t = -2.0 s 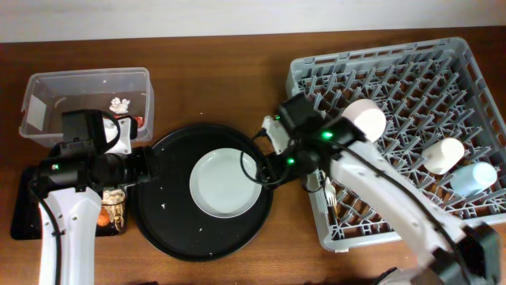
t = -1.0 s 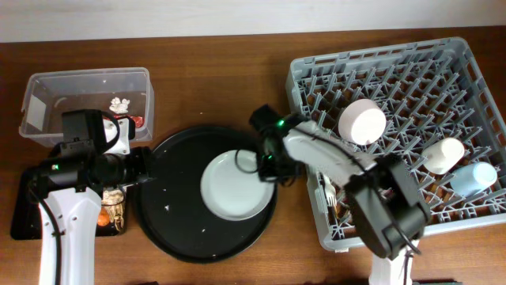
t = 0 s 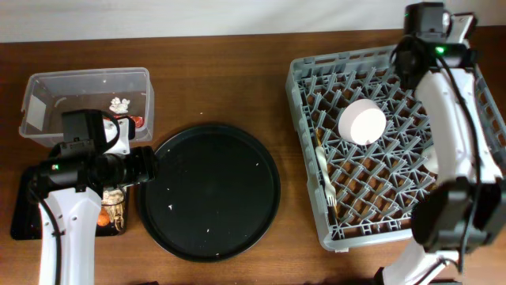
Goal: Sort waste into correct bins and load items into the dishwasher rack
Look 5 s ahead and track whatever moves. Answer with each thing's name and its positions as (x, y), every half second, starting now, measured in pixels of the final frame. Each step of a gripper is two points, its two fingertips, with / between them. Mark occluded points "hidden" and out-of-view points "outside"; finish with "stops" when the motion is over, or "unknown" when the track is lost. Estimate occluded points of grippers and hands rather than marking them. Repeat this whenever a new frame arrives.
robot's left gripper: (134, 170)/(159, 163) (134, 170)/(159, 163) (134, 170)/(159, 163) (160, 152)/(199, 151) (159, 171)/(200, 173) (146, 188)/(190, 192) stops
robot's right gripper: (468, 71)/(469, 71) (418, 91)/(427, 89) (392, 93)/(415, 92) (394, 114)/(438, 126) (375, 155)/(417, 163) (379, 183)/(424, 188) (379, 182)/(424, 188) (366, 190)/(411, 188) (372, 195)/(420, 191) (353, 182)/(396, 174) (348, 176)/(390, 169)

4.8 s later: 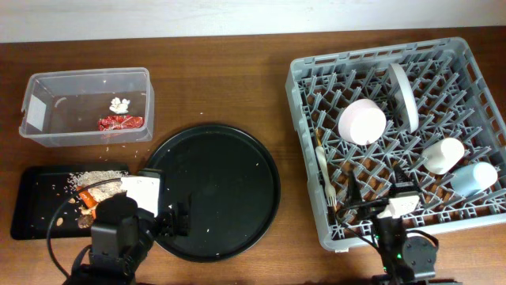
robot's left gripper: (146, 190)/(189, 194) (146, 190)/(189, 194) (146, 190)/(189, 194) (141, 192)/(186, 196) (132, 173)/(177, 175) (143, 178)/(186, 184) stops

